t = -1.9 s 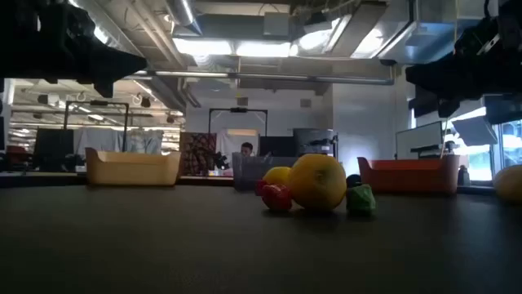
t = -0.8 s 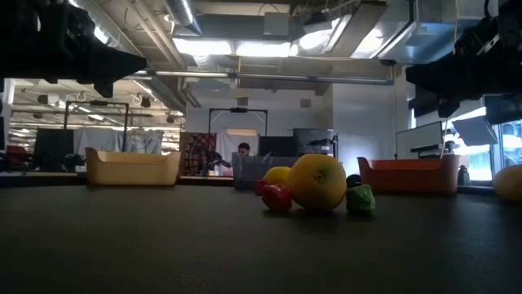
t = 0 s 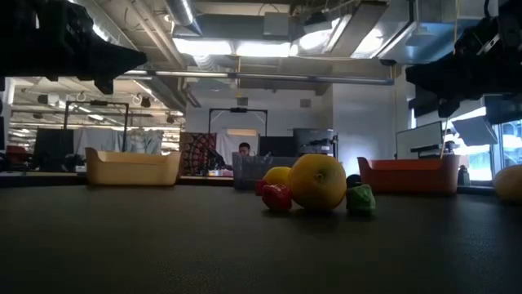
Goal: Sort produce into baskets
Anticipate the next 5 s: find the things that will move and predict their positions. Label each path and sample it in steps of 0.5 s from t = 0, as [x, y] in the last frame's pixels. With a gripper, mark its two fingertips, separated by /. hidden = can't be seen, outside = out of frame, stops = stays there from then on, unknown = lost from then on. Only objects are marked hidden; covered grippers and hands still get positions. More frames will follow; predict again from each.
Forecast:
yellow lemon: [280, 180] [280, 180] [280, 180] [280, 180] [280, 180] [280, 180] [280, 180] [280, 180] [279, 179] [280, 169] [282, 132]
left gripper: [146, 56]/[147, 60] [144, 33]/[144, 38] [152, 17]/[153, 22] [199, 18]/[198, 23] [237, 34]/[232, 40] [273, 60]/[263, 68] [292, 99]/[280, 108] [293, 142]/[281, 146] [289, 172]/[278, 172] [288, 172]/[279, 171] [289, 131]/[279, 133]
right gripper: [405, 70]/[406, 78] [404, 65]/[405, 74] [402, 69]/[403, 77] [401, 69]/[402, 78] [401, 69]/[402, 78] [401, 68]/[402, 79] [400, 66]/[401, 83] [399, 69]/[400, 88] stops

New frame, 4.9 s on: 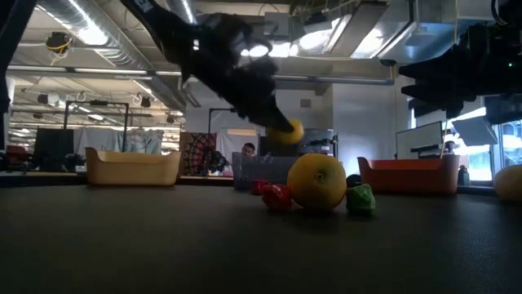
yellow lemon: [285, 131] [266, 134] [257, 140] [254, 148] [254, 162] [260, 172] [273, 176] stops
left gripper: [293, 131]/[284, 132] [274, 134]/[261, 134] [266, 140]/[251, 140] [263, 149]/[247, 147] [262, 152]/[246, 151] [266, 147]/[250, 148] [276, 130]/[263, 133] [272, 137]/[264, 139] [268, 148]/[263, 149] [263, 175]/[259, 174] [260, 191]/[258, 188]

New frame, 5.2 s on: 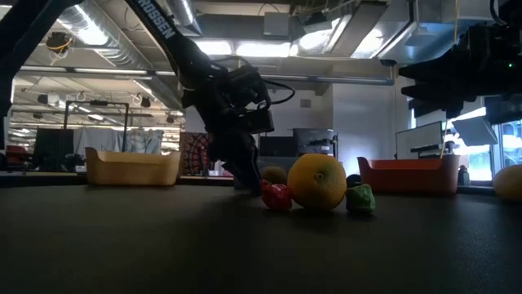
red wrapped candy: [260, 188] [260, 188] [259, 183] [251, 158] [244, 132] [224, 128] [204, 123] [182, 125] [170, 130] [158, 143] hidden
left gripper: [260, 195]/[258, 191] [261, 195]/[259, 192] [260, 190]/[258, 187] [254, 164]/[252, 162] [249, 137]/[245, 136] [229, 132]/[224, 132] [209, 127]/[202, 127] [188, 130]/[179, 130] [176, 135]/[166, 135] [163, 150]/[153, 150] [157, 166]/[147, 166]

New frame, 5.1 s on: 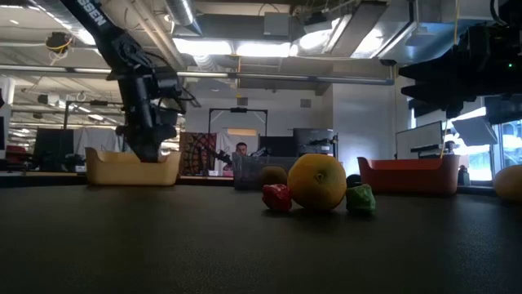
left gripper: [156, 169]/[146, 169] [151, 175]/[141, 175] [153, 175]/[139, 174] [164, 144]/[152, 143] [189, 113]/[180, 117] [212, 95]/[207, 104] [223, 91]/[219, 100] [229, 98]/[225, 107] [229, 99]/[225, 109] stops
right gripper: [399, 70]/[400, 90] [399, 70]/[400, 90] [399, 70]/[400, 90] [399, 70]/[400, 90] [399, 71]/[400, 90] [398, 71]/[400, 90] [392, 71]/[397, 89] [373, 75]/[380, 89] [344, 90]/[354, 98] [328, 139]/[334, 140] [313, 155]/[321, 156]

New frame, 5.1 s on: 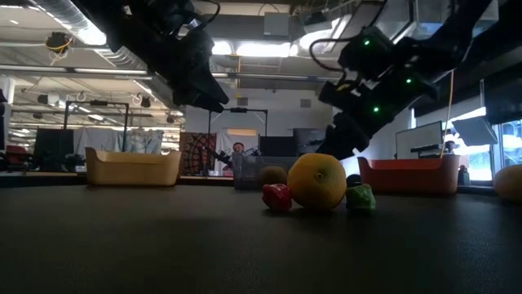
small dark berry: hidden hidden hidden hidden hidden hidden [344, 130] [360, 135] [375, 147] [380, 159] hidden
right gripper: [310, 158]/[318, 159] [310, 175]/[317, 174] [311, 185]/[318, 182] [313, 188]/[319, 186] [315, 193]/[320, 190] [314, 164]/[318, 164] [335, 138]/[340, 137] [355, 138]/[362, 137] [371, 149]/[378, 149] [375, 168]/[383, 168] [375, 179]/[383, 179]

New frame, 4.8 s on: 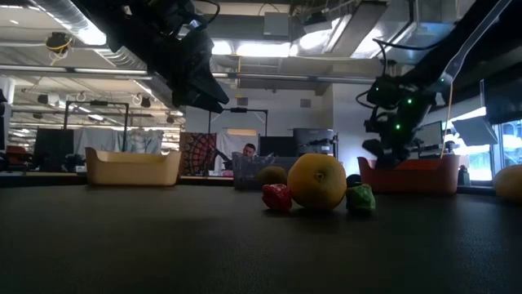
right gripper: [374, 177]/[383, 177] [376, 181]/[385, 181] [374, 182]/[387, 182] [374, 182]/[387, 182] [370, 169]/[383, 169] [365, 153]/[377, 154] [361, 136]/[371, 138] [349, 110]/[356, 116] [335, 80]/[338, 92] [329, 68]/[327, 86] [334, 77]/[326, 99]

